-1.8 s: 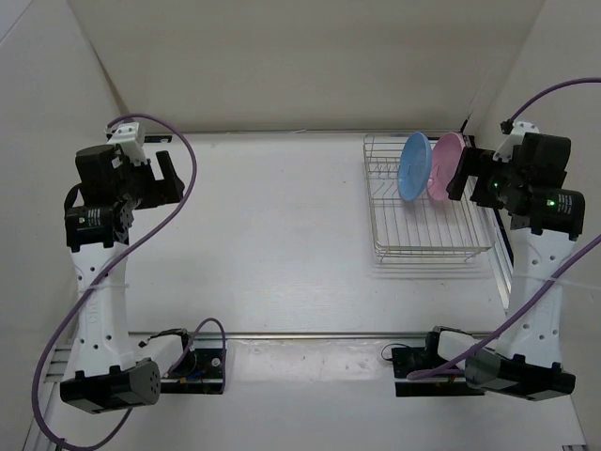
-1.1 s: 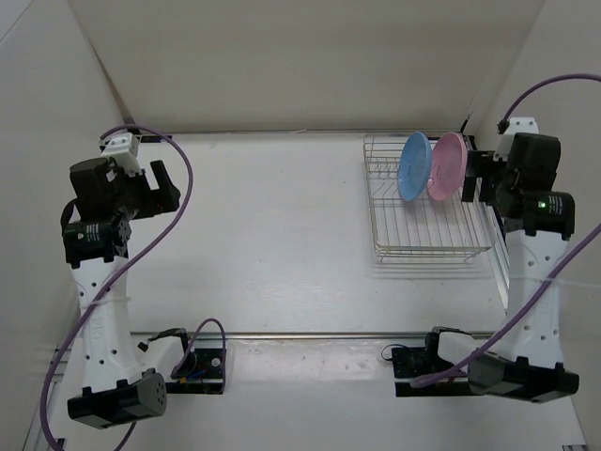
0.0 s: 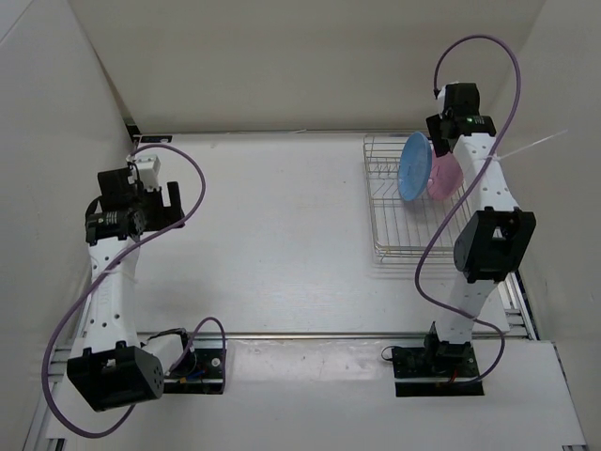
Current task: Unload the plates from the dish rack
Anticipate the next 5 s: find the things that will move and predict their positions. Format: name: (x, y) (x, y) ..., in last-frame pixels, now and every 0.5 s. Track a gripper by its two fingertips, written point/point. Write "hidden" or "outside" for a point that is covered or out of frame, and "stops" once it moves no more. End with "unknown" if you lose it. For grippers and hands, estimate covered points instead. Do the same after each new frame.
pink plate: (446, 166) (446, 166) (446, 166) (446, 166) (459, 154) (477, 112) (427, 149) (378, 183) (356, 183) (307, 194) (278, 216)
robot's left gripper: (150, 218)/(183, 216) (152, 216)/(185, 214) (152, 215)/(184, 213) (151, 213)/(184, 211) (148, 213)/(181, 212) (151, 184)/(184, 186) (275, 149)/(297, 166) (331, 157)/(346, 174) (340, 163)/(341, 164) (241, 173)/(242, 173) (255, 217)/(255, 217)
robot's right gripper: (449, 150)/(475, 142) (459, 148)/(471, 144) (464, 149)/(466, 149) (467, 149)/(467, 149) (478, 134)/(478, 134) (513, 97)/(513, 97) (448, 136)/(448, 136) (416, 157)/(416, 157) (409, 164)/(414, 161) (428, 173)/(468, 164) (431, 174)/(472, 166)

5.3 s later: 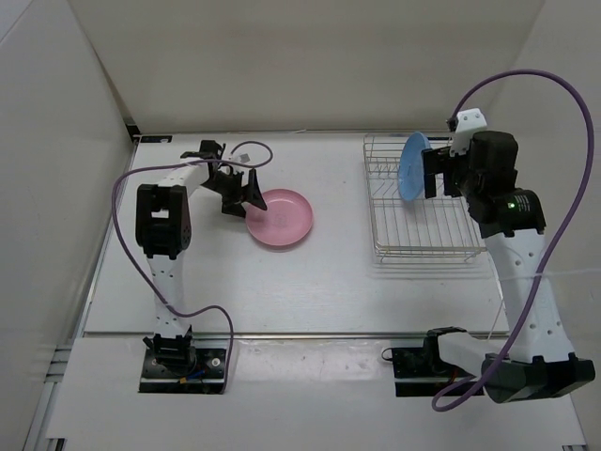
blue plate: (414, 166) (414, 166) (415, 166) (417, 162) (425, 149) (432, 136) (436, 128) (401, 146) (383, 158) (378, 168) (377, 170)
robot's left gripper: (248, 216)/(266, 209) (179, 190)/(210, 191) (149, 208)/(184, 208) (145, 209)/(179, 208) (138, 209)/(173, 208) (139, 209)/(174, 207) (157, 199)/(189, 199) (274, 158)/(292, 171) (309, 149)/(322, 158) (339, 158)/(348, 167) (343, 161)/(343, 161)
robot's right gripper: (429, 177)/(470, 169) (419, 155)/(450, 141) (428, 150)/(438, 145) (430, 148)/(432, 148) (434, 145)/(434, 145) (450, 125)/(450, 125) (464, 102)/(464, 102) (434, 120)/(434, 120) (419, 131)/(419, 131) (414, 139)/(414, 139) (413, 141)/(413, 141)

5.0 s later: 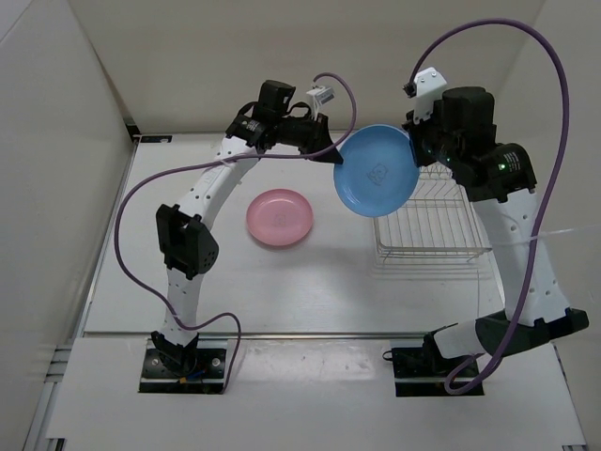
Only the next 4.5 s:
blue plate: (377, 170) (331, 182) (272, 189) (272, 217) (279, 207) (280, 214) stops
robot's left gripper: (343, 161)/(343, 161) (296, 176)/(297, 176) (240, 193)/(240, 193) (242, 214)/(242, 214) (249, 203)/(250, 203) (252, 210)/(252, 210) (248, 209)/(249, 209) (244, 209)/(258, 209) (221, 191)/(247, 190) (116, 221)/(150, 213)
robot's right gripper: (413, 142)/(413, 142) (412, 150)/(453, 137) (423, 154)/(465, 143) (421, 157)/(462, 145) (420, 158)/(461, 146) (419, 160)/(461, 148) (418, 162)/(458, 150) (417, 162)/(458, 150) (425, 168)/(466, 159) (474, 204)/(515, 209)

